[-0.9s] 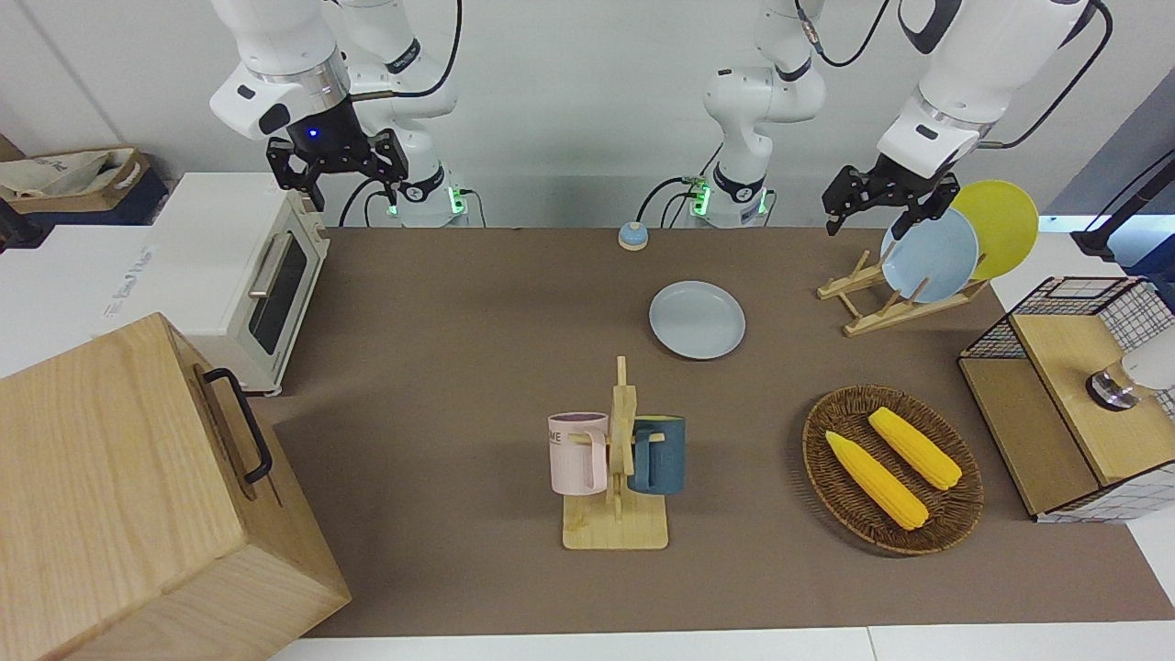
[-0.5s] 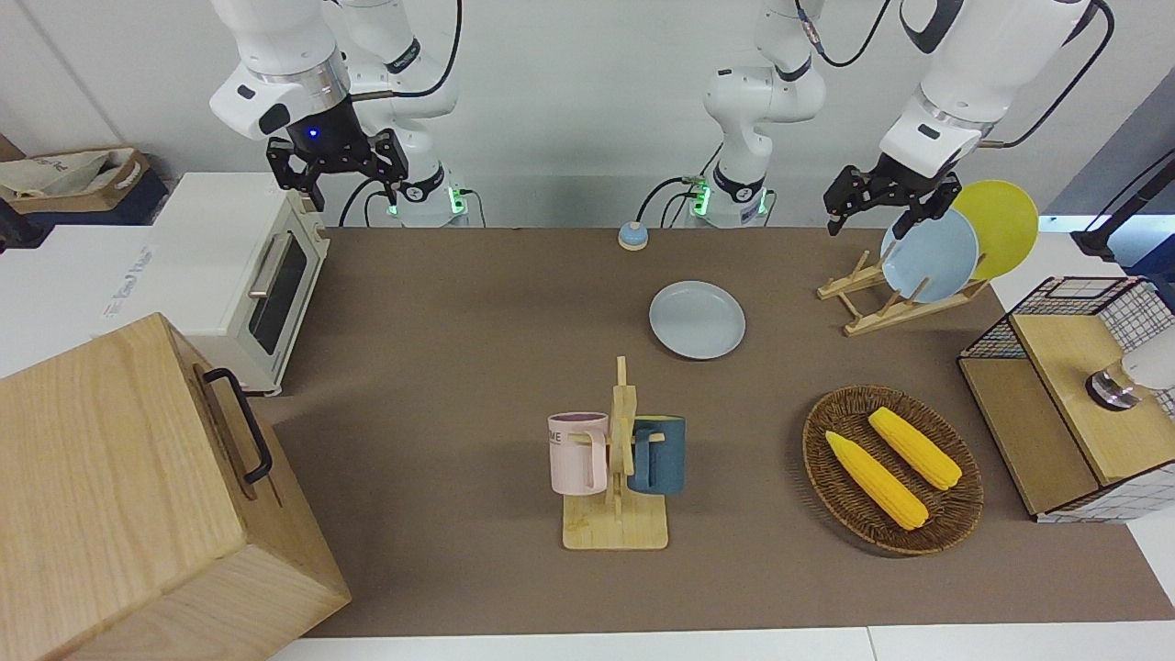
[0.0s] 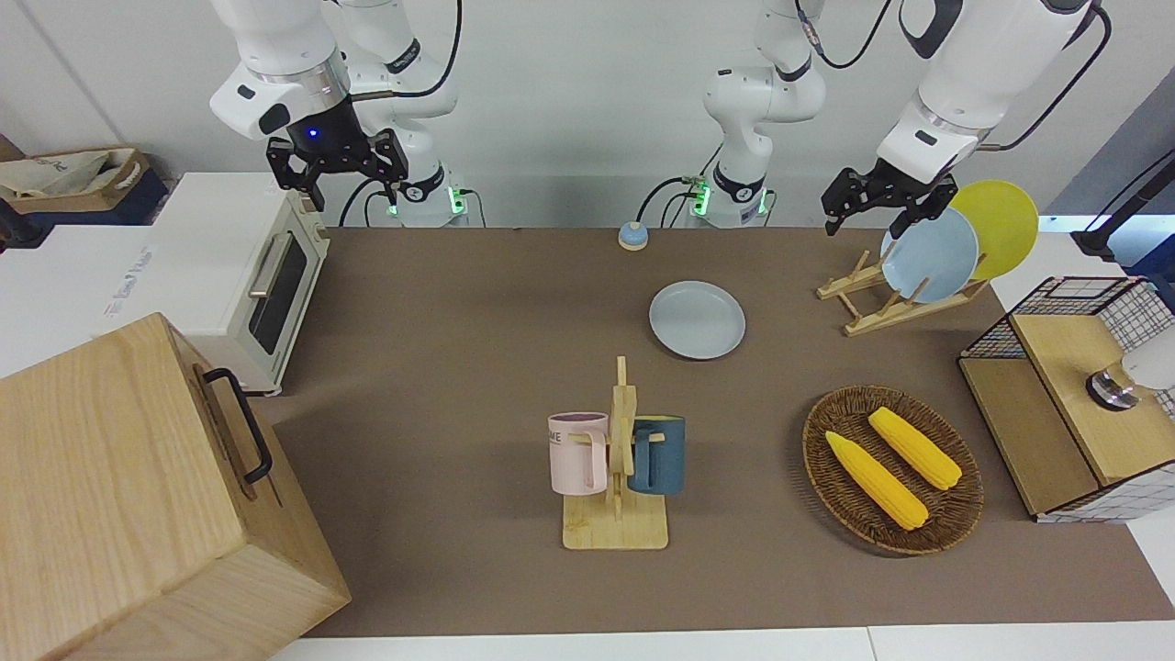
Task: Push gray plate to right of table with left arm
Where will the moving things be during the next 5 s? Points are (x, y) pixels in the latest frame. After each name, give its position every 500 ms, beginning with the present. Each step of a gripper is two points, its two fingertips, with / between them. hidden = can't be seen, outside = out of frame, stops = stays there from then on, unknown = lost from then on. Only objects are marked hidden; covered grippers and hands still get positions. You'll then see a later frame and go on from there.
gray plate: (698, 319) (698, 319) (698, 319) (698, 319) (698, 319) (698, 319) (698, 319) (683, 317) (669, 315) (615, 318) (546, 323)
robot's left gripper: (832, 231)/(892, 233) (816, 237)/(873, 240) (790, 265)/(844, 268) (749, 285)/(797, 289) (732, 299)/(777, 303) (715, 304)/(758, 308) (721, 311)/(745, 313) (731, 313)/(734, 313) (727, 313)/(728, 313) (653, 319)/(655, 319) (582, 322)/(584, 322)

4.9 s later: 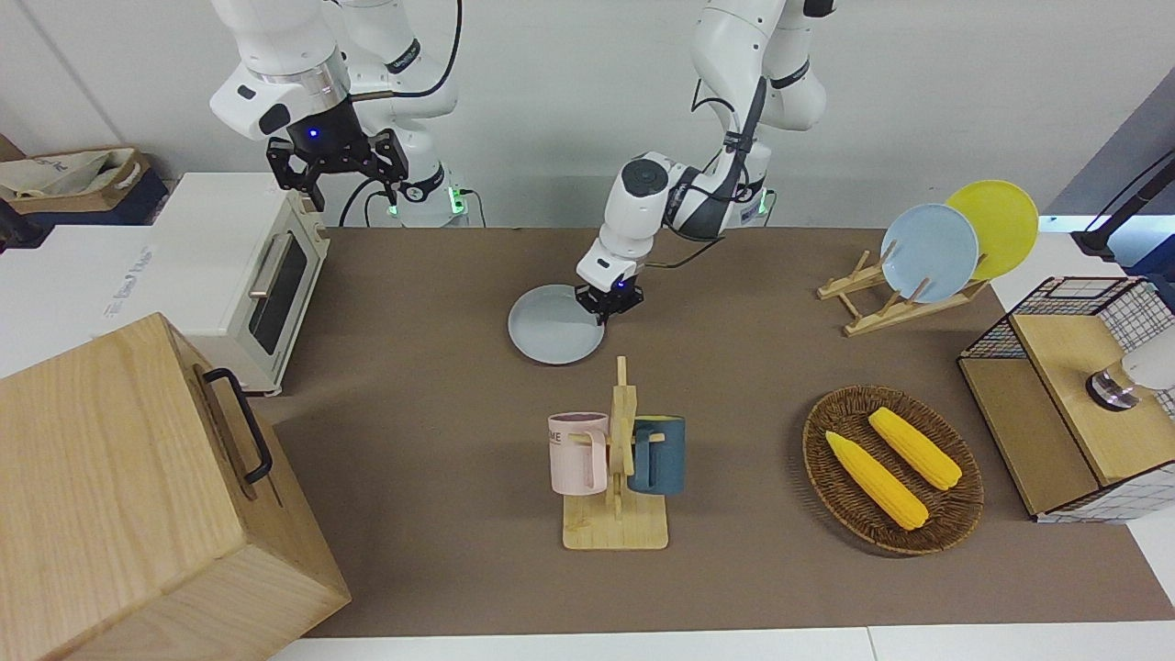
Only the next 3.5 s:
gray plate: (556, 323) (518, 323) (485, 323) stops
robot's left gripper: (599, 322)/(600, 322) (543, 318)/(544, 318) (531, 319)/(532, 319) (529, 322)/(548, 321) (562, 316)/(608, 310) (653, 296)/(702, 294) (742, 281)/(793, 283) (796, 270)/(852, 273)

